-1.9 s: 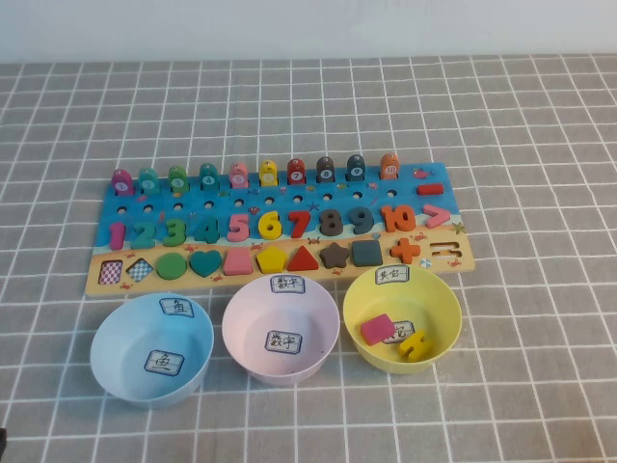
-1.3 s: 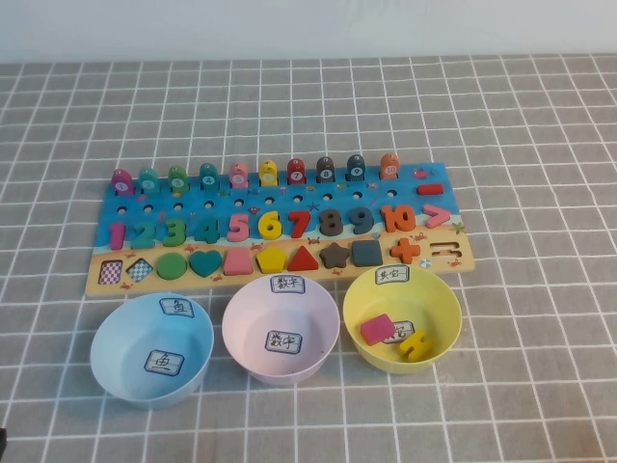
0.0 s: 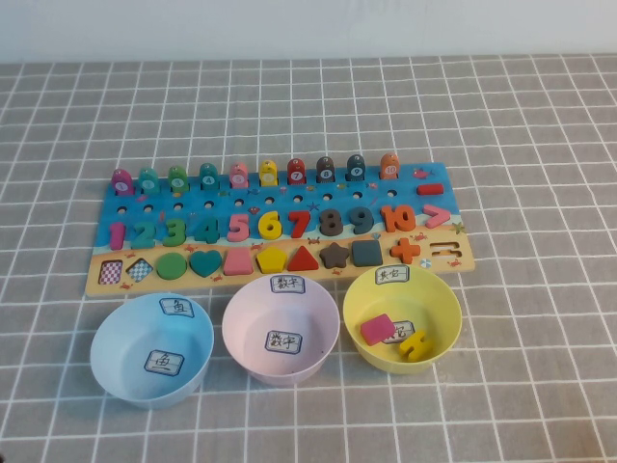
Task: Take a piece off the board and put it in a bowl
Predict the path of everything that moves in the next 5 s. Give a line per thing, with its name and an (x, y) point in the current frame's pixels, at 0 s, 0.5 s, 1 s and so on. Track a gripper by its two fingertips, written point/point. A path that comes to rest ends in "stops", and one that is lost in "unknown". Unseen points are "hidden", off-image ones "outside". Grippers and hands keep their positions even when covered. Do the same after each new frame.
robot's left gripper: outside (59, 305)/(59, 305) (95, 242)/(95, 242) (118, 240)/(118, 240) (99, 221)/(99, 221) (97, 232)/(114, 234) (100, 230)/(122, 233) (101, 230)/(123, 232) (102, 226)/(124, 227) (101, 231)/(123, 232) (105, 231)/(122, 231)

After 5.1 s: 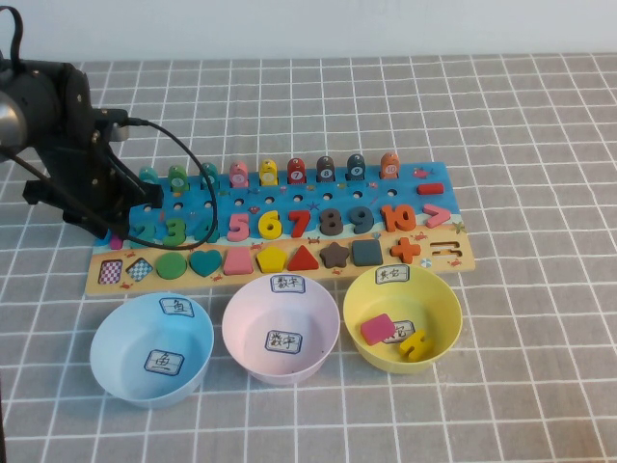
robot's left gripper: (106, 231)/(122, 232) (109, 231)/(123, 232) (108, 231)/(122, 231) (107, 230)/(126, 231) (110, 231)/(129, 231) (112, 231)/(124, 231) (112, 227)/(124, 228) (111, 220)/(122, 220) (111, 213)/(122, 213) (106, 216)/(129, 216) (103, 214)/(126, 214)

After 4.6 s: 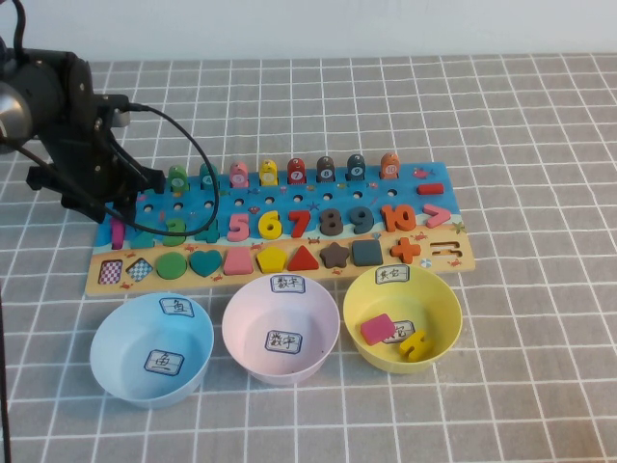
magenta number 1 piece: (117, 231) (117, 231) (117, 231) (117, 232) (115, 231) (108, 221) (162, 231) (204, 238) hidden hidden hidden
robot's left gripper: (105, 215)/(128, 216) (102, 214)/(126, 214) (104, 218)/(127, 219) (108, 219)/(126, 219) (112, 222)/(123, 222) (103, 210)/(114, 209) (124, 191)/(136, 193) (214, 239)/(226, 244) (256, 298)/(267, 304) (265, 301)/(276, 307) (268, 324)/(278, 329)

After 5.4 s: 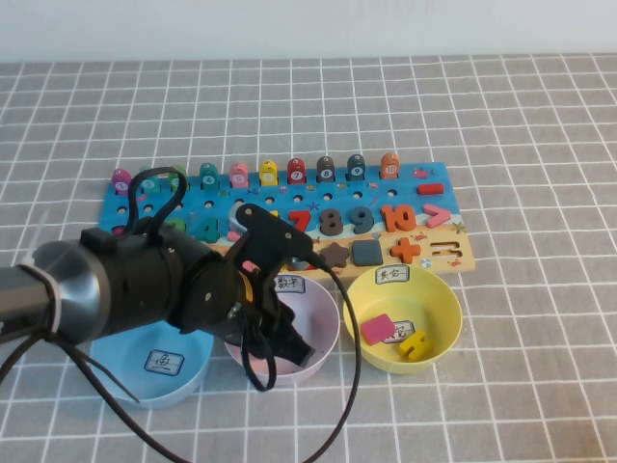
robot's left gripper: (267, 324)/(280, 334) (257, 290)/(285, 307) (189, 242)/(190, 243) (141, 347)/(142, 347) (127, 329)/(127, 330) outside outside outside stops

